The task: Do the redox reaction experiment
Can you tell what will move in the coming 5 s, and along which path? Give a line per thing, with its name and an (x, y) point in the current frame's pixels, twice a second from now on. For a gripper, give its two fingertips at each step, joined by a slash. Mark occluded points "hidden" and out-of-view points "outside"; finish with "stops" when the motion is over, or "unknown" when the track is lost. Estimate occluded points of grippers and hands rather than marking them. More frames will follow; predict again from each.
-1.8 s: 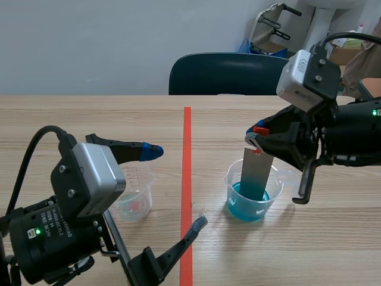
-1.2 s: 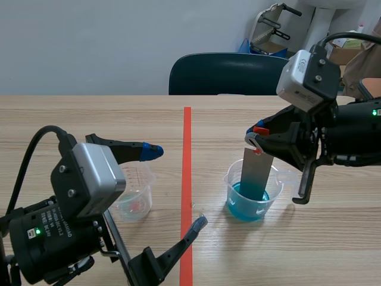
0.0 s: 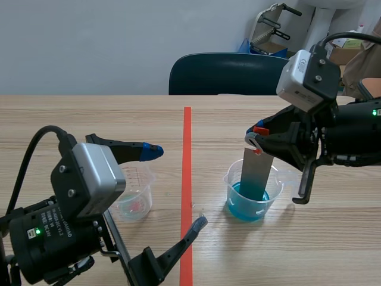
metal plate with red tab: (255, 173) (255, 173) (255, 173) (260, 153) (265, 134) (269, 126) (271, 114) stops
robot's right gripper: (252, 136)/(252, 135) (252, 136)/(252, 135) (252, 136)/(252, 135) (260, 114)/(260, 113) (263, 80)/(264, 79) (267, 63)/(268, 62) (274, 46)/(275, 45) stops

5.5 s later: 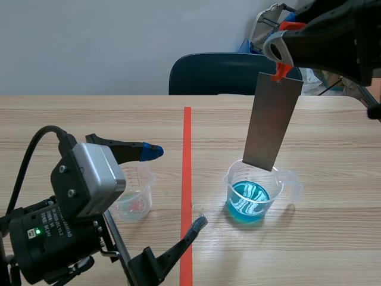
robot's left gripper: (160, 157)/(199, 216) (160, 157)/(199, 216) (160, 157)/(199, 216) (160, 157)/(199, 216) (160, 157)/(199, 216) (159, 158)/(192, 206) (181, 172)/(181, 172) (194, 141)/(194, 141) (196, 146)/(196, 146) (216, 166)/(216, 166) (212, 160)/(212, 160)

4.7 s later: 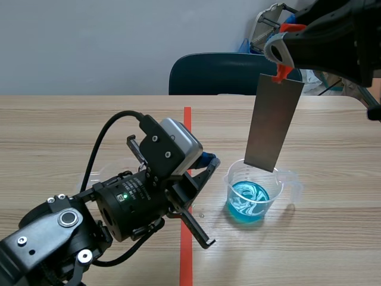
robot's left gripper: (215, 162)/(215, 162) (212, 161)/(212, 161) (169, 160)/(169, 160) (121, 205)/(121, 205) (47, 241)/(47, 241) (20, 267)/(20, 267) outside outside outside/(29, 260) outside/(23, 251) outside/(23, 252)

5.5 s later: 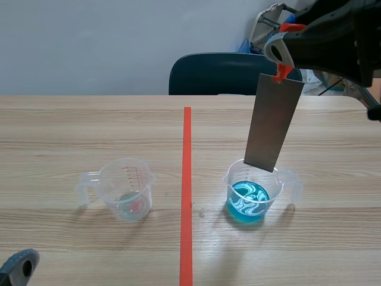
metal plate with red tab: (272, 117) (272, 117) (272, 117) (272, 117) (272, 117) (262, 117) (221, 114) (166, 112) (125, 121) (105, 129) (102, 130)
robot's left gripper: outside/(23, 252) outside/(23, 252) outside/(23, 252) outside/(23, 252) outside/(23, 252) outside/(23, 252) outside/(28, 261) outside/(34, 263) outside/(39, 244) stops
robot's right gripper: (275, 47)/(275, 46) (275, 47)/(275, 46) (275, 47)/(275, 46) (275, 47)/(275, 46) (275, 47)/(275, 46) (274, 47)/(274, 46) (220, 37)/(221, 35) (141, 42)/(141, 41) (92, 49)/(93, 48) (65, 65)/(66, 64) (63, 66)/(63, 65)

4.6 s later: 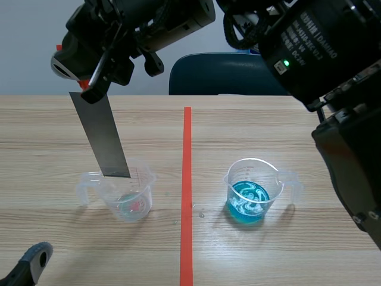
metal plate with red tab: (102, 130) (103, 130) (103, 130) (104, 129) (104, 129) (104, 129) (104, 129) (100, 129) (97, 128) (103, 136) (119, 155)
robot's right gripper: (62, 66)/(63, 65) (63, 66)/(63, 65) (63, 66)/(63, 65) (63, 66)/(63, 65) (63, 66)/(63, 65) (63, 66)/(63, 65) (63, 66)/(63, 65) (63, 66)/(63, 65) (56, 60)/(57, 59) (64, 77)/(65, 76) (95, 115)/(95, 114)

